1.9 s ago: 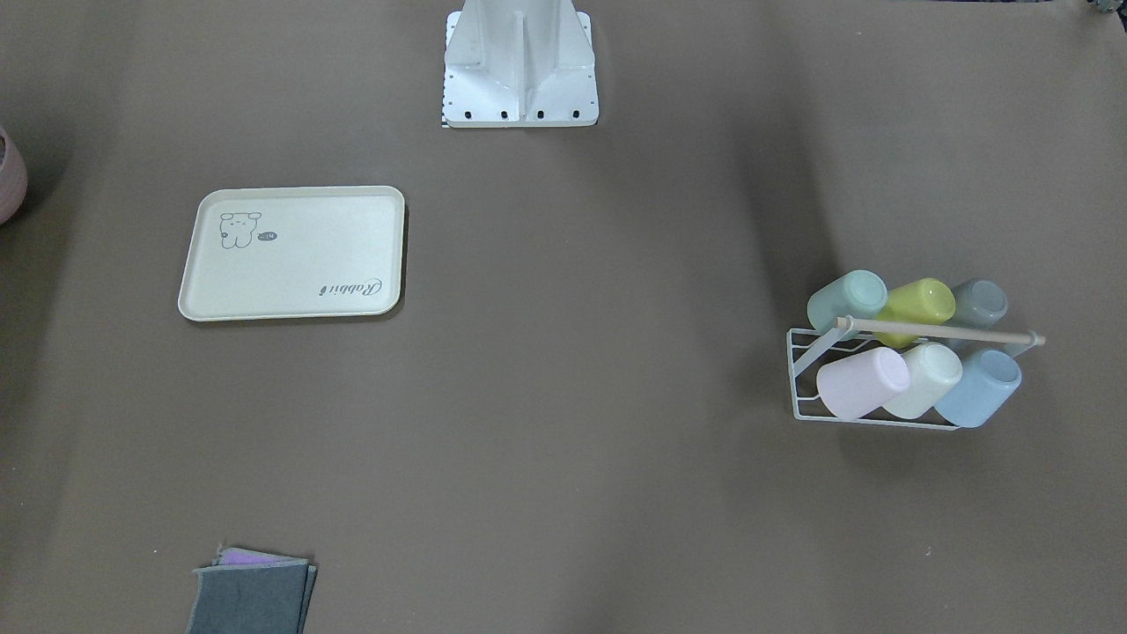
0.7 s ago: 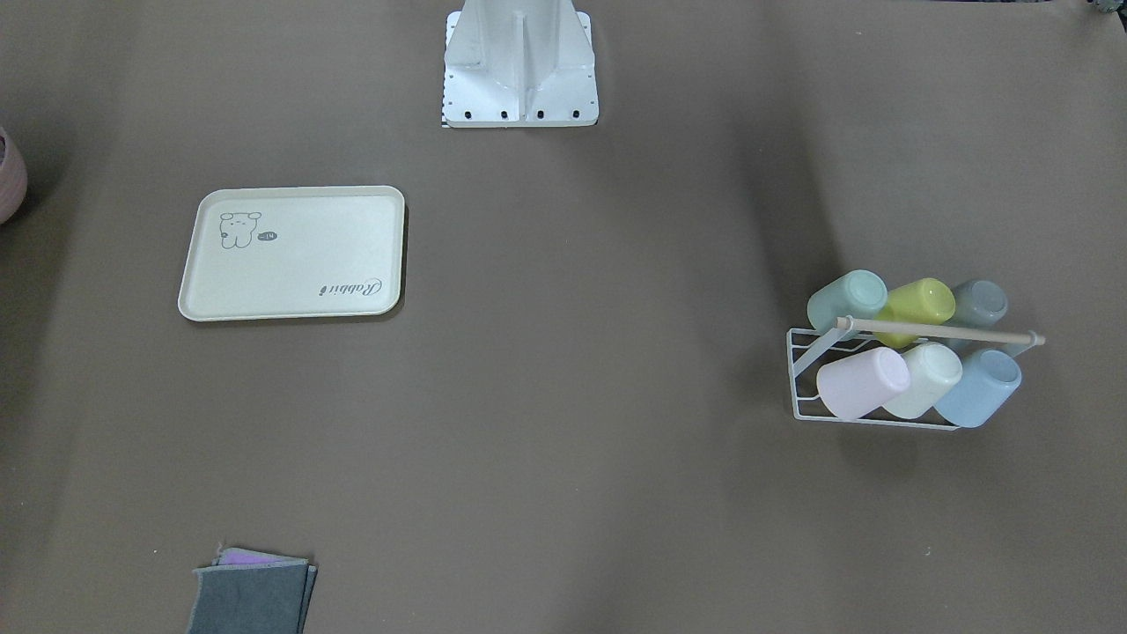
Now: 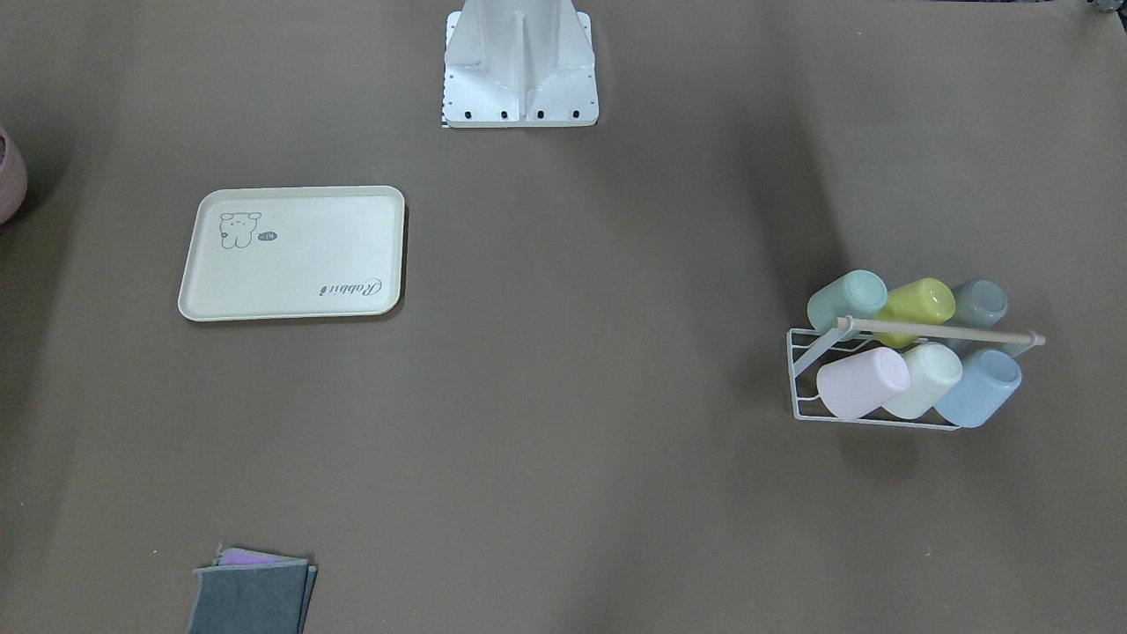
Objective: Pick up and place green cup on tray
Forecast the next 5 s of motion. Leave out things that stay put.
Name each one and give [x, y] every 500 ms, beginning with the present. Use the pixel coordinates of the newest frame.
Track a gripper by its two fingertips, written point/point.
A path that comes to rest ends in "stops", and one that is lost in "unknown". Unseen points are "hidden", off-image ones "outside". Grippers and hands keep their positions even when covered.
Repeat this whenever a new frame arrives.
robot's left gripper: outside outside outside outside outside/[1099, 171] outside/[1061, 203] [1084, 242]/[1011, 214] [1033, 236]/[973, 210] [945, 230]/[917, 206] [883, 231]/[891, 210] [825, 239]/[866, 214]
robot's right gripper: outside outside outside outside outside [11, 278]/outside [117, 269]/[57, 270] [166, 243]/[111, 249] [182, 240]/[127, 246] [191, 252]/[136, 258] [206, 262]/[156, 267]

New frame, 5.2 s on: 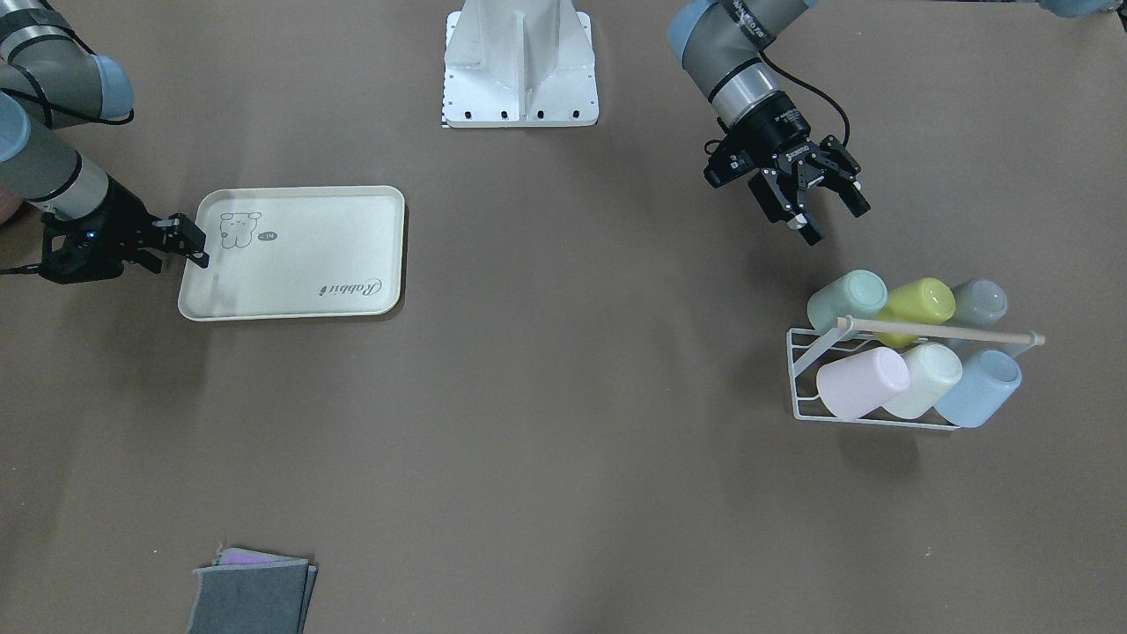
white rectangular tray: [294, 252] [294, 252] [294, 252] [295, 252] [298, 252] [307, 267] [319, 289] [358, 307] [441, 317] [517, 325] [525, 319]
robot's left gripper: [815, 242]/[861, 217] [804, 243]/[852, 221] [785, 253]/[837, 233] [787, 271]/[838, 250] [799, 288]/[847, 266] [816, 302]/[866, 279] [822, 309]/[872, 285] [828, 313]/[875, 289] [843, 316]/[888, 292] stops
robot's right gripper: [207, 263]/[163, 267] [211, 260]/[172, 264] [216, 255]/[179, 258] [213, 251]/[192, 253] [205, 251]/[201, 252] [204, 251]/[201, 251] [189, 261]/[187, 262] [246, 320]/[243, 321] [363, 333]/[361, 334] [411, 322]/[408, 323] [423, 317]/[420, 318]

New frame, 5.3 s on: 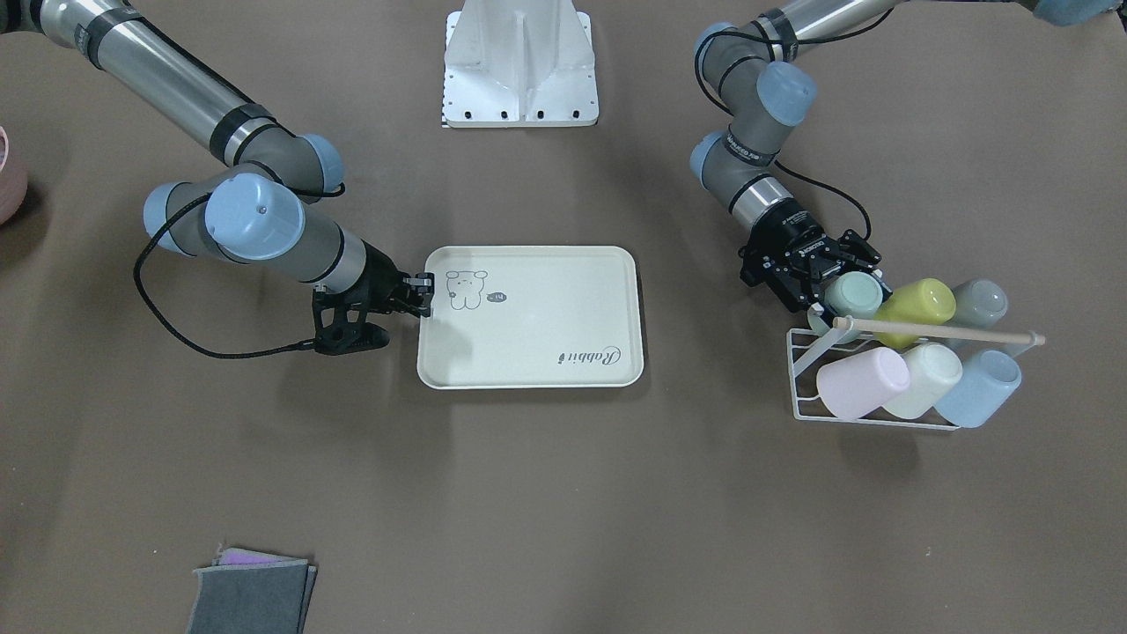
mint green cup: [845, 305] [846, 302] [841, 290] [821, 255] [801, 220] [752, 201] [661, 208] [570, 214] [547, 241] [540, 274] [532, 306]
robot's left gripper: [843, 326]/[890, 300] [851, 329]/[890, 307] [861, 310]/[897, 291] [895, 249]/[928, 230] [885, 212]/[898, 200] [787, 210]/[757, 210] [688, 221]/[644, 215] [583, 236]/[539, 227] [559, 282]/[516, 275] [553, 306]/[509, 300] [552, 333]/[507, 330]
robot's right gripper: [426, 315]/[423, 316] [432, 310]/[425, 311] [441, 311]/[400, 317] [360, 333]/[302, 335] [224, 306]/[155, 311] [24, 272]/outside outside outside outside outside outside

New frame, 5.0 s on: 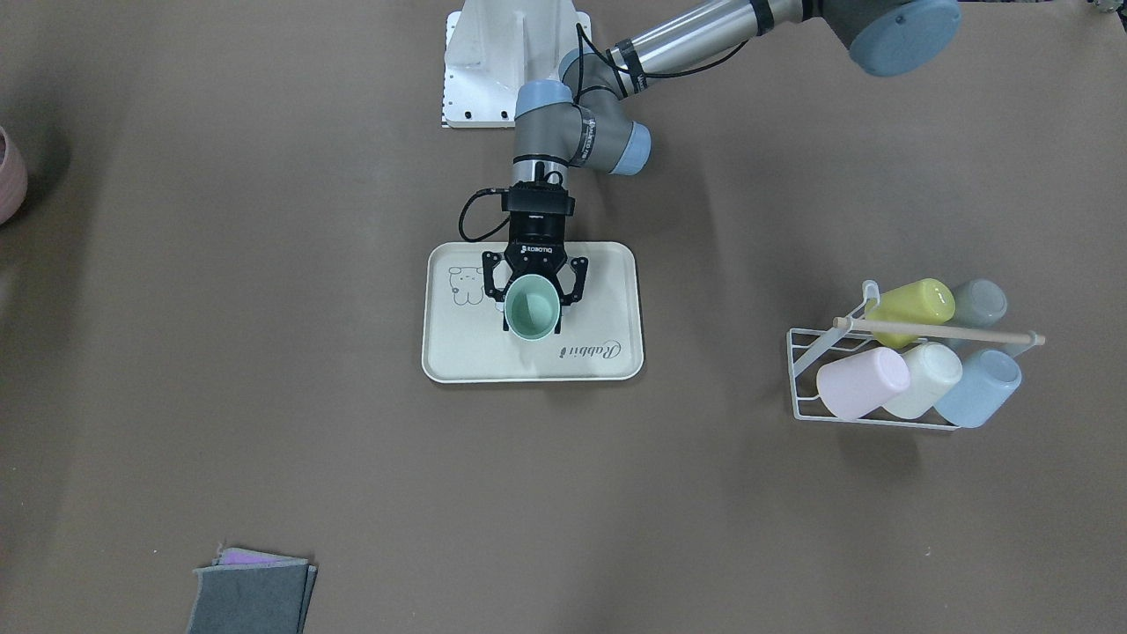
robot's left gripper: [552, 334]/[507, 331] [561, 344]/[516, 344] [555, 336]/[511, 337] [554, 328]/[511, 329] [552, 316]/[505, 317] [556, 298]/[495, 299] [566, 280]/[501, 279] [557, 264]/[487, 256] [576, 254]/[503, 230] [638, 294]/[566, 266] [824, 347]/[744, 319]

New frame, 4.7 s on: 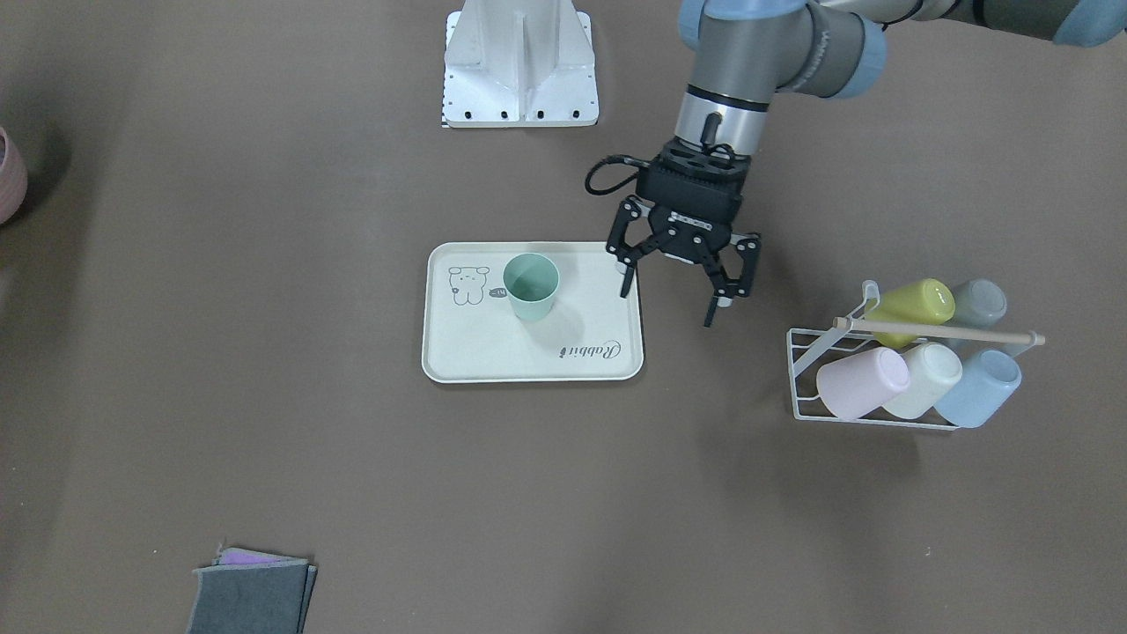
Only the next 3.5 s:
robot's left gripper: [705, 322]/[630, 295] [945, 337]/[865, 309] [1125, 296]/[1050, 277] outside outside outside outside outside

